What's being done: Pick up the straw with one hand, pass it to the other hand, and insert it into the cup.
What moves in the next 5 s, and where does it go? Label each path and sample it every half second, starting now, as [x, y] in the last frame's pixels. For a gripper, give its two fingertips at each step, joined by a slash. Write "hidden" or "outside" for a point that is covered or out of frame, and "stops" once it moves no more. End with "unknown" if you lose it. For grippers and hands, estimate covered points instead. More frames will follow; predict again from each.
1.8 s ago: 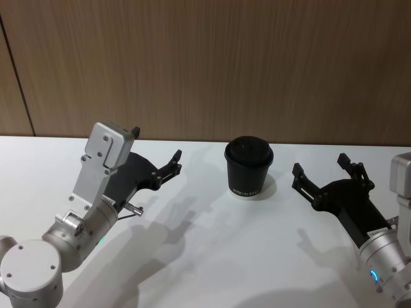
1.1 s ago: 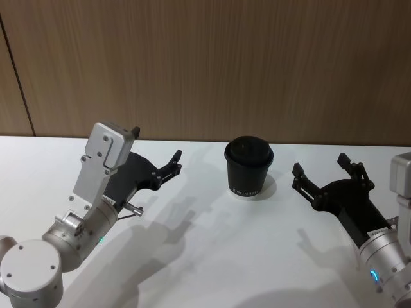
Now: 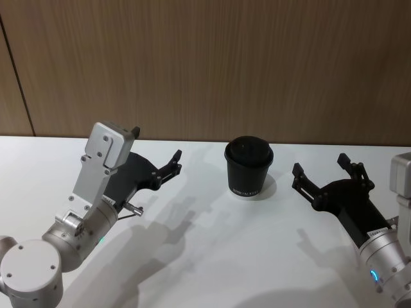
robot's right gripper: [297, 167]/[341, 157] [297, 167]/[341, 157] [297, 167]/[341, 157] [297, 167]/[341, 157] [297, 167]/[341, 157] [297, 167]/[341, 157] [297, 167]/[341, 157] [297, 167]/[341, 157] [297, 167]/[341, 156] [295, 179]/[338, 167] [307, 194]/[349, 182]

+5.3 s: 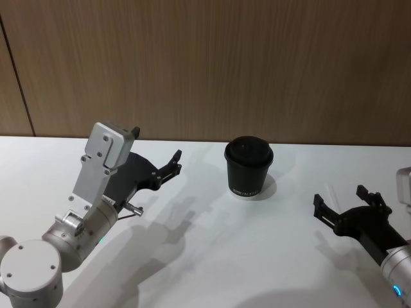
robot's right gripper: [317, 198]/[359, 189] [326, 211]/[368, 200] [327, 222]/[368, 211] [324, 225]/[365, 217] [324, 228]/[364, 221] [325, 230]/[365, 223] [326, 231]/[365, 224] [326, 232]/[366, 226] [326, 233]/[366, 226] stops

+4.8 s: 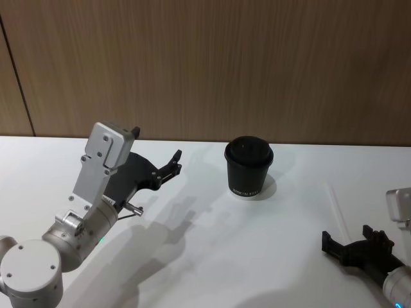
white straw: [342, 223] [342, 223] [341, 222] [339, 221] [336, 205] [334, 179] [326, 158] [313, 143] [291, 137] [278, 136] [274, 137]
robot's left gripper: [138, 129]/[178, 152] [138, 129]/[178, 152] [138, 129]/[178, 152] [138, 129]/[178, 152] [138, 129]/[178, 152] [138, 129]/[178, 152] [138, 129]/[178, 152] [138, 129]/[178, 152] [138, 129]/[178, 152] [138, 129]/[178, 152] [151, 130]/[190, 154]
robot's right gripper: [325, 236]/[365, 229] [329, 235]/[360, 229] [339, 234]/[351, 232] [345, 234]/[347, 233] [345, 223]/[346, 223] [342, 189]/[343, 188] [342, 169]/[343, 168] [330, 157]/[331, 156] [311, 155]/[312, 154] [301, 156]/[302, 155] [298, 157]/[299, 156]

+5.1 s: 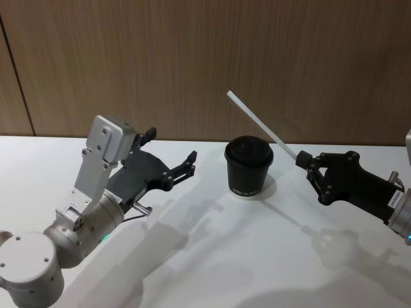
robot's left gripper: [155, 130]/[194, 154] [173, 127]/[210, 146] [194, 121]/[229, 132] [210, 120]/[243, 126] [229, 117]/[262, 121] [243, 115]/[276, 117] [247, 115]/[280, 116] [252, 115]/[276, 116] [259, 116]/[266, 116] [260, 117]/[263, 117] [260, 117]/[261, 117]

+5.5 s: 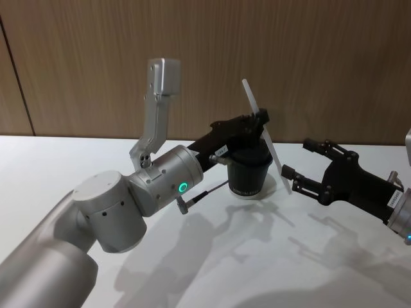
white straw: [267, 137] [262, 124] [260, 103] [256, 90] [248, 87] [242, 87] [237, 86] [238, 89] [239, 91] [240, 94] [237, 107]
robot's left gripper: [263, 113]/[265, 113] [262, 102]/[264, 102] [263, 78]/[265, 79] [260, 67]/[261, 68] [253, 65]/[254, 66] [246, 66]/[248, 67] [242, 65]/[243, 66] [241, 67]/[243, 68] [243, 69]/[245, 70] [245, 72]/[246, 73] [244, 74]/[245, 74]

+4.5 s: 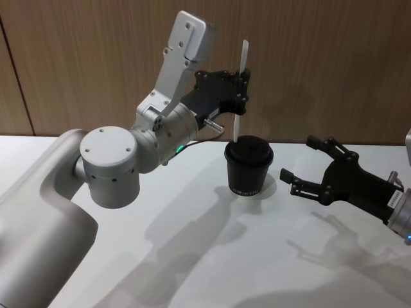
white straw: [240, 94] [237, 107] [234, 120] [231, 133] [234, 136] stops
robot's left gripper: [245, 72]/[246, 73] [244, 74]/[245, 74] [243, 76]/[244, 76] [239, 74]/[249, 79] [231, 70]/[258, 83] [225, 71]/[263, 90] [218, 88]/[257, 106] [210, 98]/[249, 117] [217, 103]/[257, 125] [221, 107]/[261, 129] [222, 108]/[262, 131]
robot's right gripper: [282, 172]/[308, 140] [282, 172]/[308, 140] [282, 172]/[308, 140] [282, 172]/[308, 140] [282, 172]/[308, 140] [282, 172]/[308, 140] [290, 151]/[318, 123] [301, 130]/[332, 106] [299, 119]/[332, 98] [296, 112]/[330, 93] [296, 110]/[330, 91]

